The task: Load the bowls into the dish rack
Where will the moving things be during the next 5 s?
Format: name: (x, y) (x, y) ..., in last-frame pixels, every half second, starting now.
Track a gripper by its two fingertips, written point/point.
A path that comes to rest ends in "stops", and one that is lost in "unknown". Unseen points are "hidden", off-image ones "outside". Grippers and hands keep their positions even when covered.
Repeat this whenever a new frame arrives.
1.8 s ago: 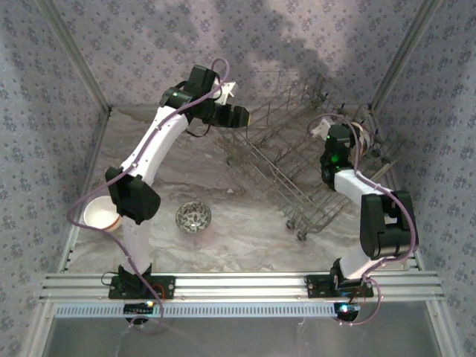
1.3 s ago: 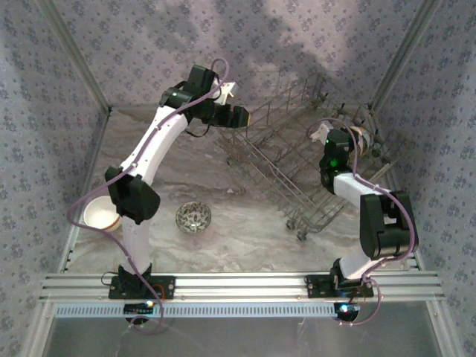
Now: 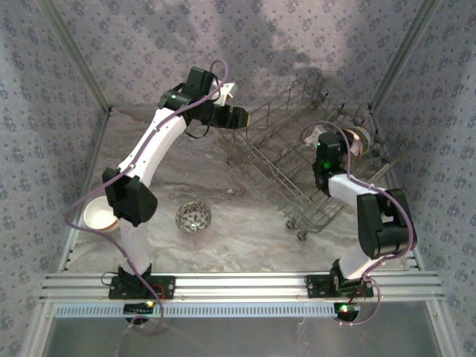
pale pink bowl: (344, 148) (342, 150) (341, 150) (341, 151) (341, 151) (341, 152) (341, 152) (341, 152) (340, 152) (337, 152) (335, 151)
robot's left gripper: (233, 123)/(247, 123) (233, 123)/(247, 123) (233, 123)/(247, 123) (232, 122)/(247, 122) (231, 122)/(247, 121) (229, 123)/(246, 122) (228, 140)/(246, 136) (238, 137)/(251, 133) (240, 134)/(244, 132) (235, 127)/(238, 125) (231, 122)/(233, 121)
robot's right gripper: (344, 139)/(348, 134) (340, 145)/(345, 138) (341, 142)/(348, 134) (343, 146)/(357, 133) (340, 137)/(359, 125) (333, 142)/(354, 132) (333, 142)/(355, 132) (334, 142)/(356, 133) (337, 142)/(359, 133) (339, 139)/(361, 131) (340, 138)/(363, 131)

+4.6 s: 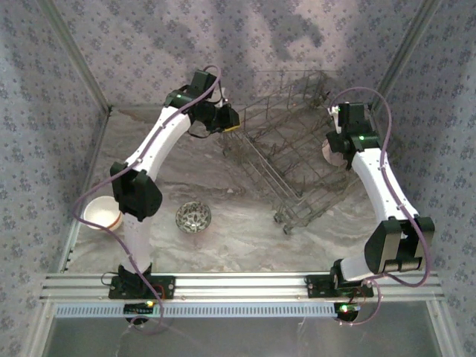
black-and-white patterned bowl: (193, 217) (193, 217) (193, 217) (193, 217) (193, 217) (194, 217) (198, 202) (209, 139) (235, 94) (257, 97) (266, 105)
robot's left gripper: (234, 126)/(237, 124) (230, 122)/(233, 120) (218, 117)/(233, 113) (169, 164)/(185, 158) (169, 219)/(184, 213) (178, 222)/(185, 219) (184, 212)/(185, 211) (183, 136)/(184, 136) (224, 86)/(225, 86) (242, 97)/(243, 97) (250, 101)/(251, 102)
robot's right gripper: (339, 138)/(362, 131) (340, 138)/(363, 131) (339, 130)/(363, 124) (329, 122)/(352, 116) (323, 121)/(345, 115) (322, 121)/(345, 115) (322, 121)/(345, 115) (317, 113)/(340, 107) (290, 105)/(308, 95) (281, 99)/(295, 92) (276, 99)/(285, 97)

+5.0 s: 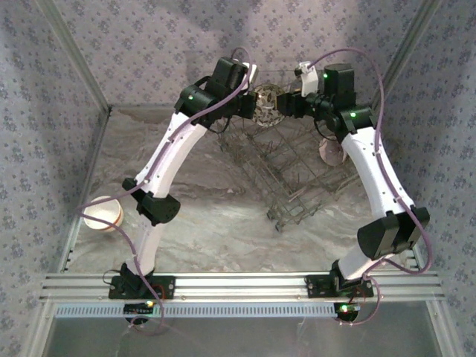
black-and-white patterned bowl: (266, 105) (266, 106) (264, 108) (286, 110) (328, 118) (338, 131) (336, 138) (333, 142) (331, 147) (329, 150) (327, 153)
robot's left gripper: (250, 101)/(251, 102) (247, 103)/(248, 104) (244, 104)/(250, 105) (234, 97)/(253, 100) (211, 109)/(230, 109) (214, 114)/(232, 114) (214, 122)/(231, 121) (218, 124)/(234, 123) stops
robot's right gripper: (276, 99)/(285, 97) (277, 99)/(280, 99) (276, 101)/(278, 100) (291, 101)/(293, 101) (350, 117)/(352, 117) (348, 128)/(349, 127) (342, 128)/(343, 127) (337, 131)/(338, 130) (334, 134)/(335, 133) (333, 139)/(334, 138) (331, 143)/(332, 142)

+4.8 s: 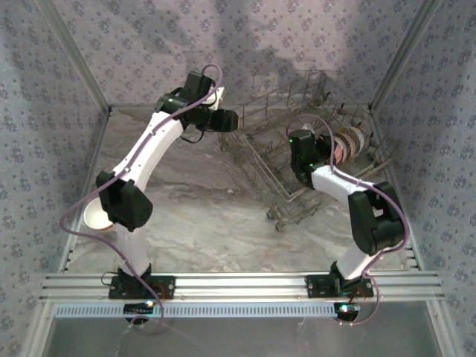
robot's left gripper: (219, 125)/(235, 125) (219, 125)/(235, 125) (219, 125)/(235, 125) (220, 123)/(236, 122) (215, 123)/(232, 121) (143, 149)/(160, 139) (103, 208)/(113, 191) (104, 207)/(115, 193) (109, 202)/(118, 195) (112, 203)/(119, 198) (114, 204)/(117, 202)
robot's right gripper: (332, 142)/(333, 141) (328, 147)/(330, 144) (329, 148)/(333, 144) (326, 149)/(337, 140) (323, 147)/(336, 138) (323, 110)/(342, 105) (296, 117)/(313, 113) (294, 120)/(310, 115) stops

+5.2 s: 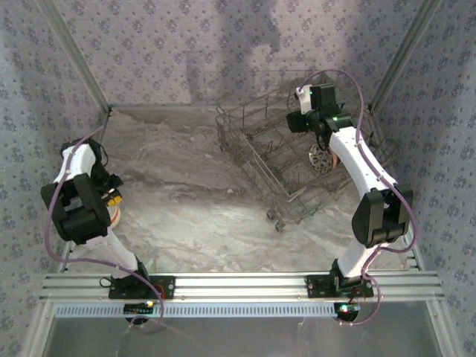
orange bowl with white interior: (100, 211) (101, 209) (105, 188) (140, 130) (198, 87) (224, 83) (230, 84) (231, 84) (232, 84) (233, 83) (236, 80)
robot's left gripper: (115, 205)/(117, 204) (116, 204)/(117, 204) (115, 188)/(116, 187) (150, 113)/(150, 113) (212, 74)/(213, 74) (234, 71)/(235, 70) (242, 74)/(242, 73) (241, 74)/(242, 73) (239, 72)/(240, 71) stops
robot's right gripper: (292, 119)/(308, 115) (293, 119)/(308, 115) (294, 119)/(309, 115) (302, 108)/(318, 105) (295, 111)/(312, 106) (266, 109)/(280, 103) (243, 103)/(255, 99) (240, 96)/(251, 94) (240, 90)/(248, 91) (243, 85)/(244, 85) (245, 84)/(246, 84)

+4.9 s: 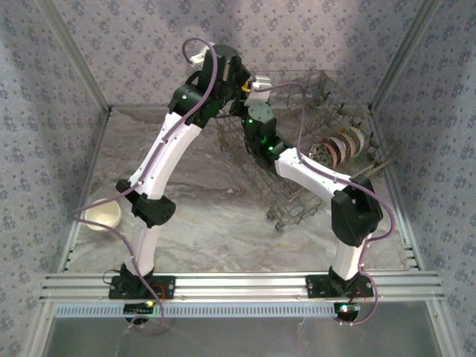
orange bowl with white interior: (234, 82) (245, 74) (293, 74) (329, 78) (338, 83) (334, 88) (330, 91) (325, 92) (325, 94) (328, 95) (330, 97)
robot's left gripper: (238, 70)/(239, 69) (242, 76)/(253, 64) (231, 72)/(247, 61) (193, 104)/(208, 95) (175, 119)/(189, 108) (179, 119)/(192, 109) (179, 119)/(192, 110) (178, 123)/(191, 114) stops
robot's right gripper: (244, 85)/(245, 85) (257, 82)/(258, 82) (306, 77)/(307, 78) (355, 77)/(356, 77) (351, 85)/(351, 85) (342, 87)/(343, 87) (341, 92)/(341, 91) (335, 95)/(336, 94) (336, 95)/(337, 94) (339, 94)/(340, 94) (341, 94)/(342, 93)

